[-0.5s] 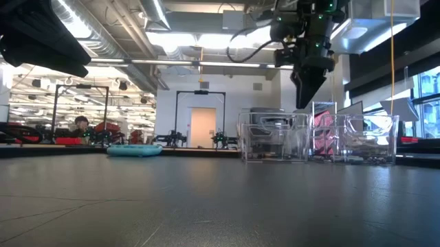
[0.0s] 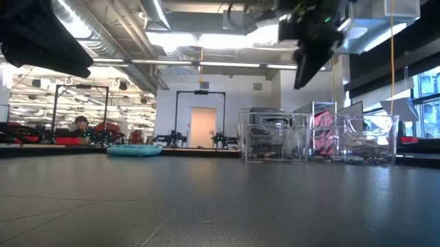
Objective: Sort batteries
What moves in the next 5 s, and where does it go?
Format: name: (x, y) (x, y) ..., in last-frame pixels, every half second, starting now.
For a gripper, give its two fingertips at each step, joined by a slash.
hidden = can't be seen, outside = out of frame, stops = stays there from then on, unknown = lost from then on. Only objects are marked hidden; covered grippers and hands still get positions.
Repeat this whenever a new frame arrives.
left gripper: (93, 62)/(89, 75) (102, 53)/(68, 62) (112, 43)/(48, 49) (137, 35)/(96, 62) (114, 45)/(78, 76) (115, 59)/(87, 86) stops
right gripper: (295, 88)/(299, 88) (328, 58)/(340, 72) (360, 27)/(380, 56) (366, 26)/(378, 59) (356, 34)/(368, 76) (349, 58)/(366, 91) (346, 63)/(368, 94) (344, 68)/(369, 96) stops

